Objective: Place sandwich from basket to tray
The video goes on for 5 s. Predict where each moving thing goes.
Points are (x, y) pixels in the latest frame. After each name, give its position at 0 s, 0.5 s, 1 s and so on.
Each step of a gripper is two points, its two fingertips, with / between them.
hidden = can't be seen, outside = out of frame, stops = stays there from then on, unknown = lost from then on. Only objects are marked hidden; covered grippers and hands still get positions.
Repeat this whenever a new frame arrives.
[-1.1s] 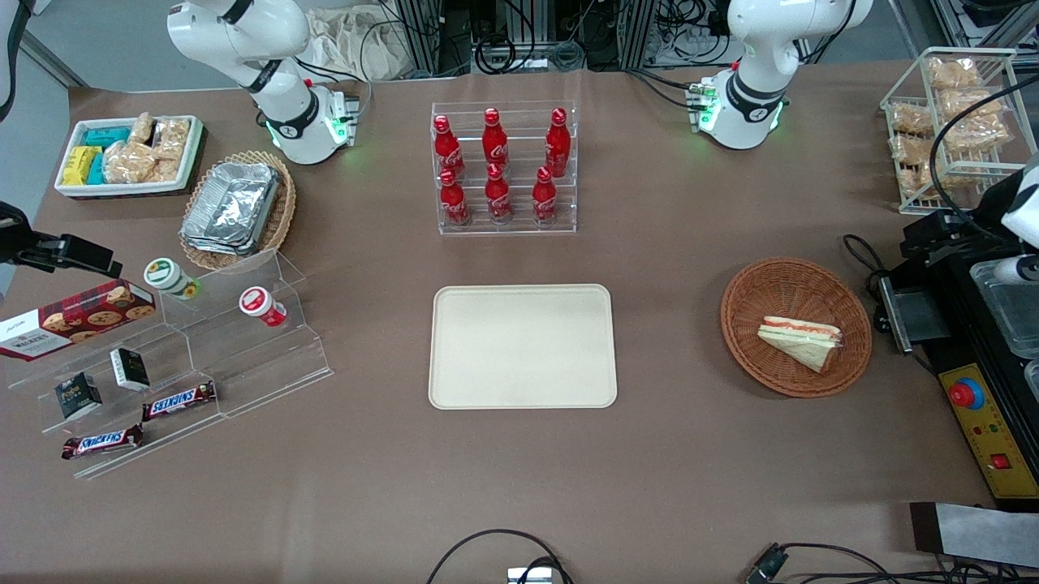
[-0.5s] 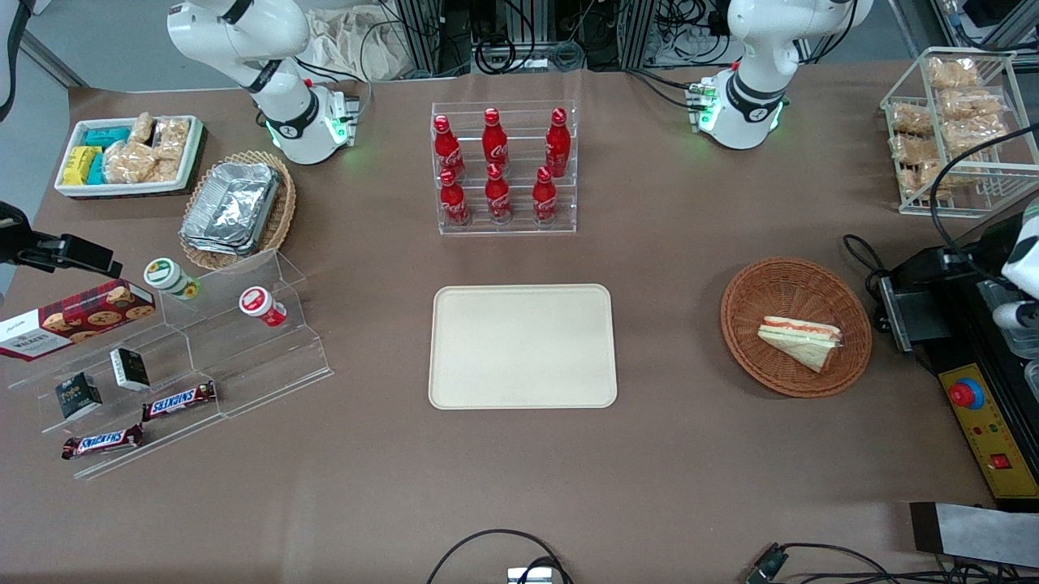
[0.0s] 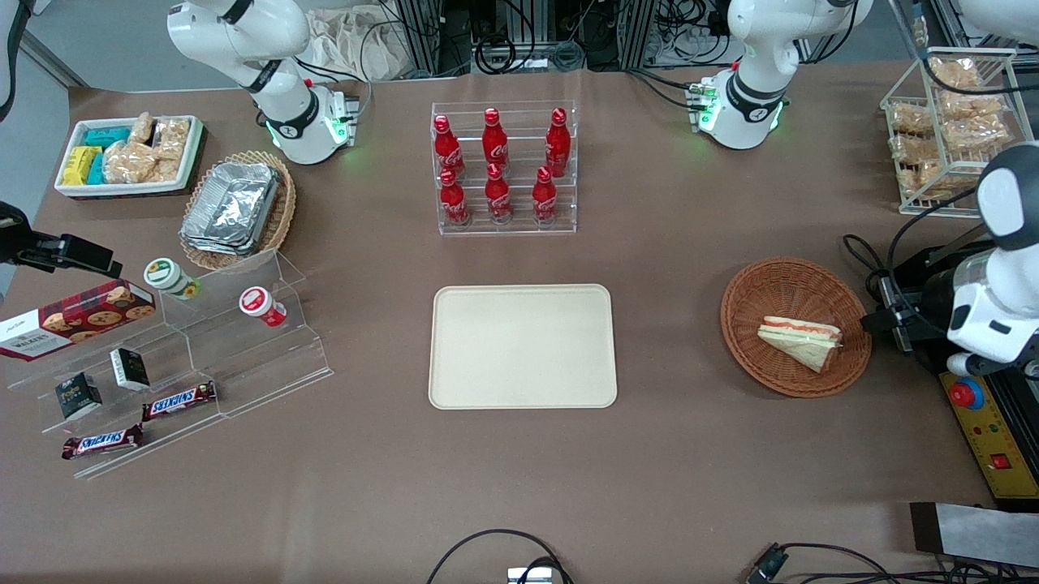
wrapped triangular sandwich: (800, 341) (800, 341) (800, 341) (800, 341) (800, 341) (800, 341) (822, 338) (786, 329) hidden hidden hidden
gripper: (865, 324)/(915, 307) (843, 343)/(886, 323) (823, 341)/(863, 321) (815, 345)/(854, 325) (802, 351)/(839, 330) (801, 347)/(818, 336) (828, 344)/(838, 338) (825, 334)/(835, 330) (660, 338)/(671, 337) (589, 327)/(598, 327) (582, 327)/(602, 327)

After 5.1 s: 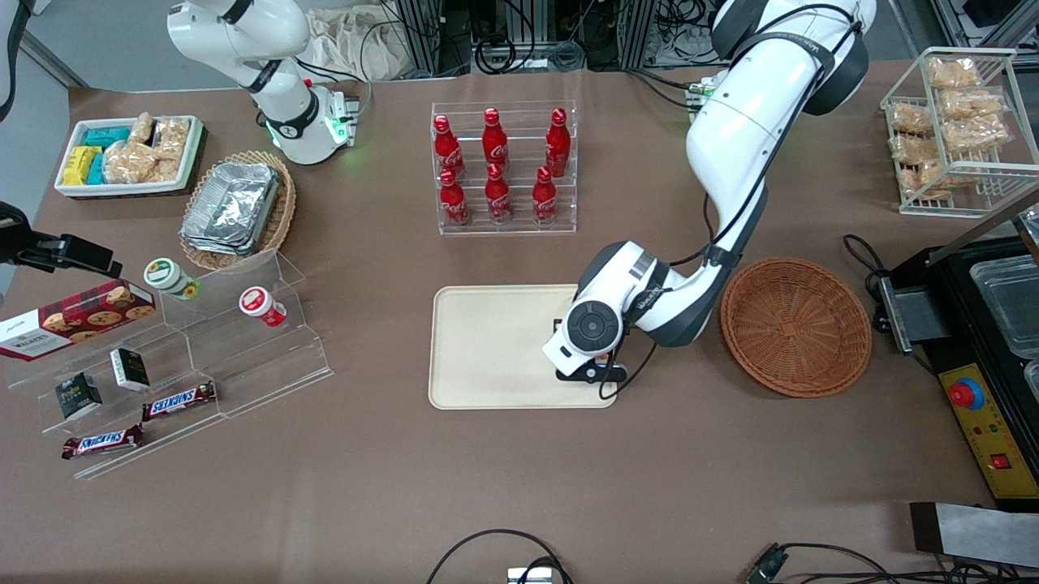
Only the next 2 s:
gripper: (580, 327)/(604, 328) (579, 325)/(624, 323) (651, 307)/(704, 299) (729, 235)/(785, 229) (841, 226)/(899, 219)

